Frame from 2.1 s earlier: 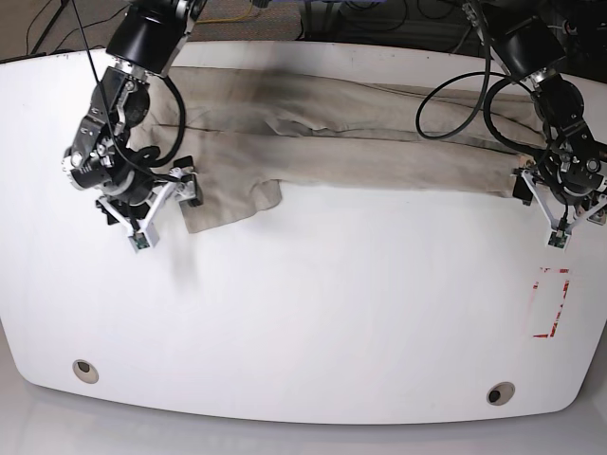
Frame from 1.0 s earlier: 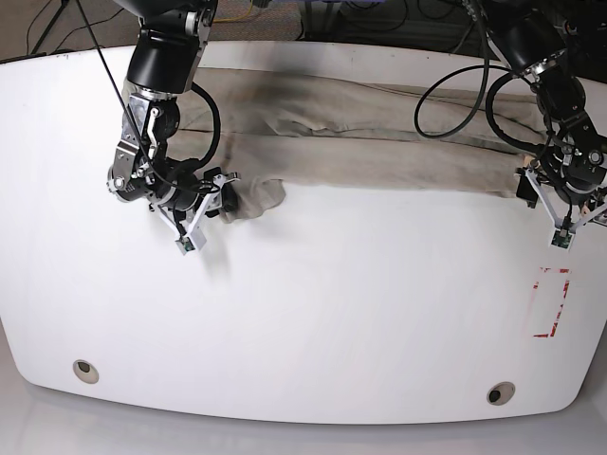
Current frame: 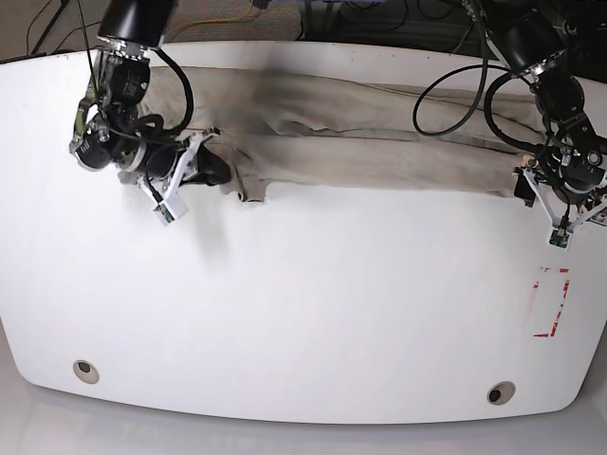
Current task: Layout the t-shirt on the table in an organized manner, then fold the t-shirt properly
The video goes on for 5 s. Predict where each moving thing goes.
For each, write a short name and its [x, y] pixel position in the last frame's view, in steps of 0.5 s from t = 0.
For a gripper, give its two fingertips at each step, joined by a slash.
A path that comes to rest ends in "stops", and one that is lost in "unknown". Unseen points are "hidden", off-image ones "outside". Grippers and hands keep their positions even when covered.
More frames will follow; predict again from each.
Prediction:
beige t-shirt: [322, 134] [324, 132] [324, 132] [324, 132] [324, 132] [324, 132] [325, 134] [325, 147] [316, 176] stops
robot's left gripper: [575, 223]/[532, 209] [568, 213]/[526, 200] [567, 212]/[526, 199] [568, 212]/[526, 199] [568, 212]/[526, 199] [559, 206]/[516, 193] [521, 152]/[519, 151] [506, 161]/[504, 160] [486, 180]/[483, 179] [524, 199]/[490, 187] [555, 167]/[516, 169]
robot's right gripper: [226, 184]/[224, 185] [225, 146]/[224, 147] [244, 120]/[242, 121] [255, 102]/[236, 128] [247, 116]/[233, 133] [217, 128]/[211, 133] [196, 129]/[188, 133] [190, 150]/[183, 153] [165, 178]/[159, 180] stops

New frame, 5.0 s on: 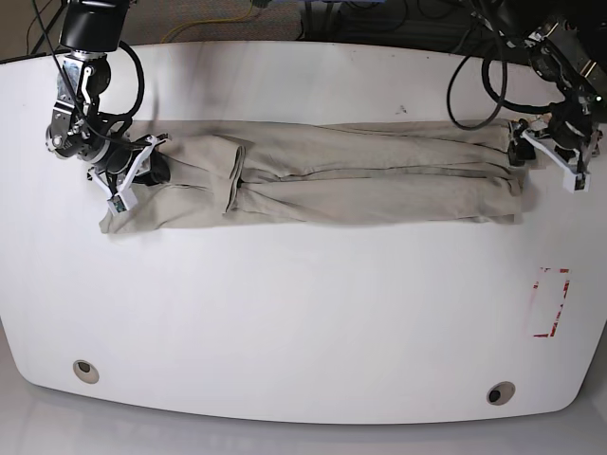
beige t-shirt: [311, 174] [311, 174] [311, 174] [313, 172] [316, 168] [310, 172] [298, 177] [283, 178] [277, 180] stops
robot's left gripper: [555, 167]/[516, 169] [544, 161]/[511, 168] [523, 186]/[491, 192] [498, 189]/[485, 191] [494, 185]/[493, 185] [491, 210]/[489, 209] [434, 209]/[432, 208] [372, 211]/[370, 210] [353, 218]/[351, 217] [350, 226]/[347, 225] [339, 225]/[336, 224]
robot's right gripper: [165, 176]/[158, 179] [165, 176]/[158, 179] [168, 176]/[161, 179] [168, 177]/[161, 179] [168, 176]/[161, 178] [174, 177]/[167, 179] [178, 177]/[171, 179] [179, 177]/[172, 180] [184, 178]/[177, 180] stops

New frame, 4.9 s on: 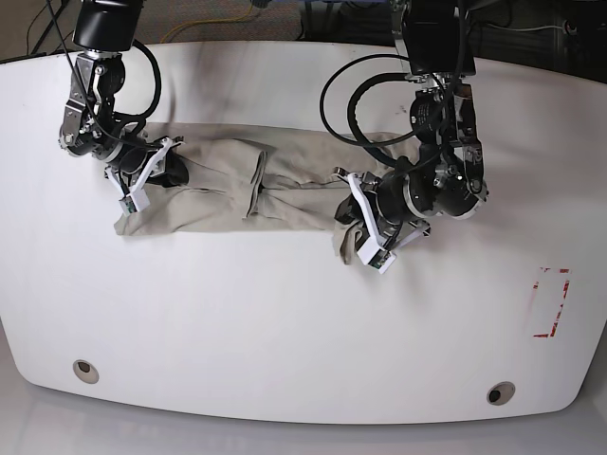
beige t-shirt: [275, 180] [276, 180] [277, 180] [278, 179] [281, 180] [282, 179] [281, 177] [284, 177] stops
robot's left gripper: [340, 226]/[338, 224] [350, 232]/[319, 213] [341, 251]/[308, 228] [411, 243]/[378, 226] [411, 214]/[409, 213] [399, 195]/[398, 195] [399, 196]/[398, 195] [406, 196]/[405, 196] [409, 196]/[408, 196] [410, 196]/[409, 196] [402, 194]/[401, 193]
robot's right gripper: [184, 178]/[177, 180] [184, 178]/[177, 180] [184, 178]/[178, 180] [185, 177]/[178, 179] [189, 181]/[182, 183] [188, 179]/[180, 182] [129, 214]/[83, 217] [127, 181]/[91, 172] [151, 184]/[119, 174] [188, 190]/[159, 185] [184, 182]/[179, 182]

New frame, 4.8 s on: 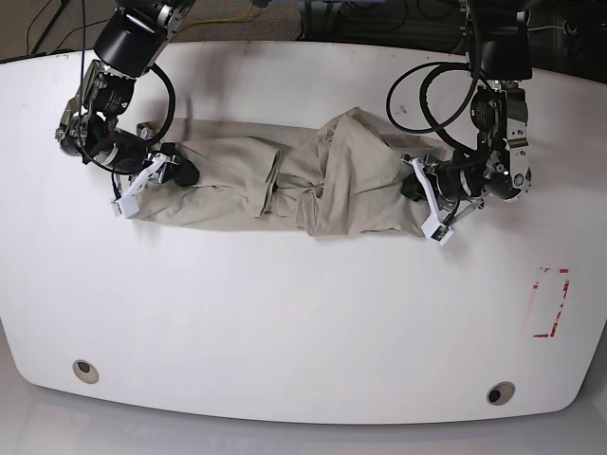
beige t-shirt: [288, 177] [283, 182] [277, 194] [293, 196] [302, 196] [305, 195] stops
robot's left gripper: [406, 194]/[405, 194] [390, 195]/[389, 194] [363, 195]/[362, 194] [347, 193]/[346, 192] [347, 193]/[346, 192] [347, 193]/[346, 193] [348, 195]/[347, 194] [363, 216]/[362, 215] [406, 242]/[405, 242] [504, 244]/[503, 244] [541, 238]/[540, 238]
robot's right gripper: [191, 185]/[179, 183] [167, 201]/[162, 202] [189, 228]/[183, 231] [258, 223]/[252, 227] [286, 215]/[280, 220] [302, 204]/[276, 224] [312, 198]/[271, 230] [290, 203]/[246, 237] [284, 190]/[243, 217] [317, 176]/[280, 203] [389, 173]/[355, 210]

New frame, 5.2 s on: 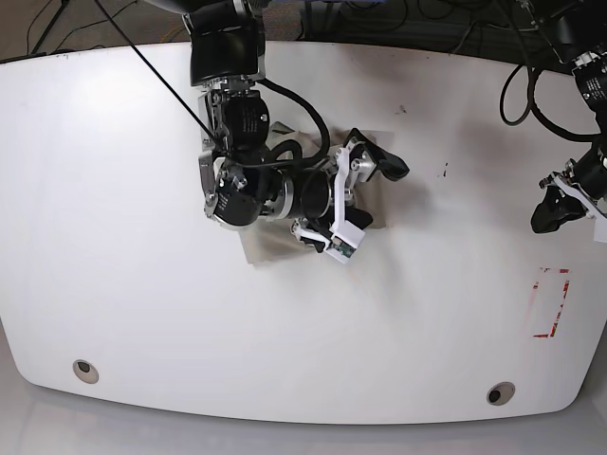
beige t-shirt: [306, 191] [306, 190] [306, 190] [306, 190] [306, 190] [306, 190] [306, 190] [308, 188] [304, 187] [307, 177] [308, 167]
robot's left gripper: [541, 236]/[540, 236] [538, 231]/[537, 231] [522, 230]/[521, 230] [515, 229]/[514, 229] [515, 223]/[514, 223] [461, 215]/[460, 214] [374, 194]/[373, 193] [312, 172]/[311, 171] [335, 158]/[334, 157] [368, 168]/[367, 167] [371, 200]/[371, 199]
robot's right gripper: [401, 180]/[368, 222] [394, 198]/[360, 242] [300, 198]/[261, 226] [371, 174]/[336, 207] [406, 192]/[373, 228] [331, 217]/[294, 251] [252, 248]/[243, 255] [279, 244]/[271, 251] [272, 232]/[265, 237] [261, 205]/[254, 210] [265, 188]/[257, 195]

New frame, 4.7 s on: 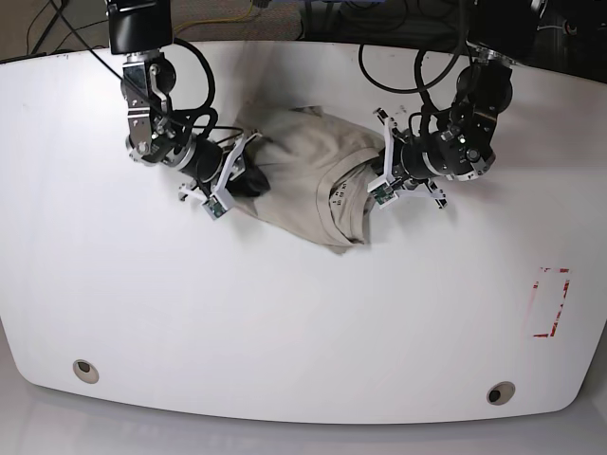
beige t-shirt: [308, 173] [308, 165] [310, 161] [313, 159] [324, 167] [335, 174] [335, 174] [335, 175] [352, 177] [439, 185] [511, 175]
robot's left gripper: [373, 175]/[373, 174] [376, 218]/[375, 217] [346, 182]/[346, 181] [337, 143]/[336, 143] [370, 177]/[370, 177] [397, 212]/[397, 211] [368, 248]/[368, 248] [307, 241]/[306, 241] [281, 180]/[280, 180] [381, 179]/[381, 179] [466, 163]/[466, 163]
robot's right gripper: [266, 190]/[259, 195] [257, 206]/[249, 213] [246, 217]/[238, 223] [249, 197]/[242, 201] [278, 162]/[270, 166] [279, 180]/[270, 186] [210, 216]/[201, 222] [161, 227]/[151, 232] [157, 227]/[147, 231] [156, 227]/[146, 231] [163, 225]/[153, 229]

